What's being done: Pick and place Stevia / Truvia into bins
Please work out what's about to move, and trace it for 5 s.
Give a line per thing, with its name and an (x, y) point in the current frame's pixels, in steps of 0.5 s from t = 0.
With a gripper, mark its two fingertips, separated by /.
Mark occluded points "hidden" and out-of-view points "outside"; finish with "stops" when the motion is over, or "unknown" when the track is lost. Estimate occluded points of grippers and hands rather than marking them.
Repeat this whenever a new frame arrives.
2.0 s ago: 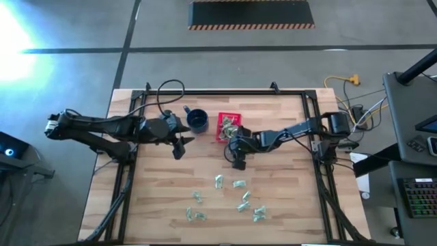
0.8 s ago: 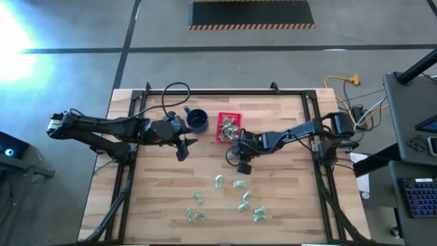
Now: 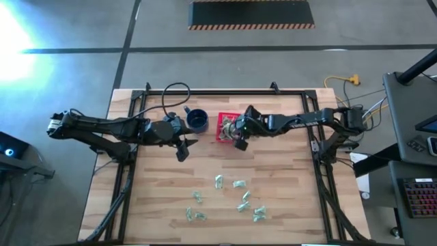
green and white sweetener packet: (218, 182) (218, 182) (218, 182) (218, 182) (219, 182) (220, 180) (221, 174) (225, 142) (226, 124) stops
robot's left gripper: (195, 132)/(198, 139) (197, 142)/(199, 150) (213, 167)/(211, 175) (219, 174)/(217, 182) (219, 175)/(217, 183) (220, 174)/(218, 181) (222, 174)/(222, 174) (224, 136)/(224, 136) (222, 125)/(223, 128) (219, 119)/(221, 127) (200, 112)/(203, 121)
robot's right gripper: (237, 130)/(238, 129) (236, 139)/(238, 133) (255, 160)/(254, 155) (272, 172)/(272, 167) (277, 172)/(277, 168) (277, 171)/(277, 167) (266, 168)/(266, 164) (252, 171)/(252, 166) (243, 179)/(242, 173) (241, 188)/(239, 180) (236, 184)/(236, 180)

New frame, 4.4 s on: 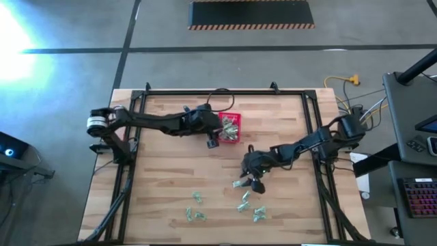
green and white sweetener packet: (239, 184) (239, 182) (240, 181) (236, 168) (230, 138) (227, 125) (225, 125) (223, 130) stops
robot's left gripper: (221, 121)/(223, 129) (205, 112)/(208, 121) (186, 117)/(190, 125) (185, 139)/(187, 147) (193, 153)/(194, 161) (196, 163)/(198, 170) (196, 169)/(198, 177) (194, 176)/(194, 184) (200, 184)/(197, 193) (199, 190)/(195, 198) (198, 191)/(196, 195)
robot's right gripper: (242, 185)/(240, 178) (235, 185)/(235, 179) (237, 181)/(237, 181) (234, 167)/(234, 166) (234, 126)/(234, 126) (230, 123)/(230, 123) (226, 124)/(227, 124) (226, 133)/(227, 128) (241, 146)/(241, 141) (257, 151)/(257, 147) (267, 153)/(267, 149)

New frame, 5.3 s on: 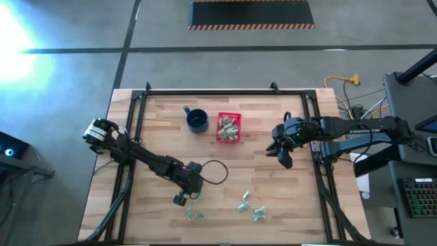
green and white sweetener packet: (198, 197) (198, 197) (199, 196) (199, 197) (198, 198) (199, 199) (201, 198) (203, 195) (224, 155) (232, 127) (231, 125)
robot's left gripper: (197, 192)/(197, 193) (194, 197)/(193, 202) (202, 191)/(200, 202) (205, 193)/(201, 204) (202, 193)/(197, 204) (200, 191)/(196, 201) (199, 194)/(198, 197) (200, 194)/(200, 194) (220, 159)/(220, 159) (230, 123)/(230, 123) (228, 122)/(230, 127)

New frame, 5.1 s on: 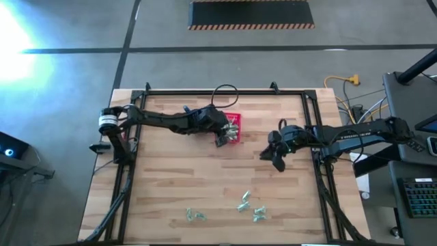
green and white sweetener packet: (246, 196) (246, 196) (246, 196) (246, 194) (244, 191) (240, 172) (237, 138) (231, 125) stops
robot's left gripper: (227, 122)/(229, 128) (213, 133)/(215, 140) (204, 136)/(206, 142) (199, 139)/(201, 145) (197, 141)/(199, 147) (197, 149)/(199, 156) (197, 152)/(198, 159) (202, 151)/(203, 158) (203, 151)/(205, 158) (199, 169)/(199, 176) (193, 193)/(189, 202)
robot's right gripper: (260, 158)/(260, 156) (255, 181)/(253, 177) (247, 193)/(244, 187) (247, 194)/(245, 188) (247, 190)/(247, 190) (241, 177)/(241, 177) (240, 138)/(240, 138) (234, 123)/(234, 123) (232, 118)/(233, 116) (241, 135)/(241, 130) (257, 146)/(257, 143)

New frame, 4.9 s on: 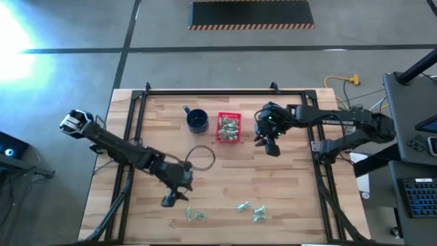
green and white sweetener packet: (189, 214) (189, 214) (189, 214) (190, 215) (192, 208) (197, 191) (209, 156) (221, 133) stops
robot's left gripper: (192, 191)/(189, 199) (195, 204)/(190, 212) (192, 207)/(186, 214) (192, 207)/(187, 212) (190, 209)/(190, 210) (195, 188)/(195, 188) (212, 156)/(212, 156) (225, 132)/(225, 133) (226, 134)/(226, 135) (224, 126)/(227, 133) (219, 125)/(222, 133)
robot's right gripper: (255, 146)/(255, 142) (264, 148)/(263, 146) (265, 148)/(265, 146) (265, 149)/(265, 146) (265, 149)/(265, 146) (266, 149)/(266, 147) (266, 153)/(266, 151) (268, 156)/(268, 154) (266, 154)/(266, 152) (264, 159)/(264, 157) (265, 189)/(264, 187)

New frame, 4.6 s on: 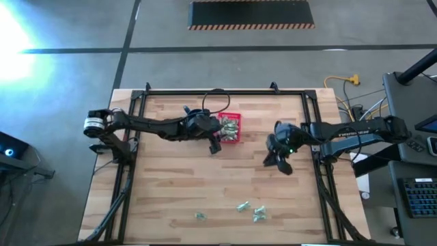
green and white sweetener packet: (259, 210) (259, 210) (259, 210) (259, 210) (260, 209) (258, 201) (251, 179) (241, 140) (234, 121) (231, 123) (230, 124)
robot's left gripper: (224, 126)/(226, 133) (218, 125)/(221, 132) (213, 129)/(215, 137) (212, 130)/(215, 138) (211, 133)/(213, 140) (211, 133)/(213, 141) (212, 132)/(214, 139) (213, 133)/(215, 141) (213, 148)/(213, 156) (199, 162)/(200, 170) (195, 196)/(193, 205)
robot's right gripper: (264, 165)/(264, 163) (264, 194)/(263, 192) (258, 210)/(257, 208) (261, 212)/(260, 209) (261, 212)/(260, 207) (260, 208)/(260, 207) (253, 179)/(253, 179) (246, 135)/(246, 135) (236, 120)/(236, 120) (231, 122)/(233, 118) (242, 140)/(241, 135)

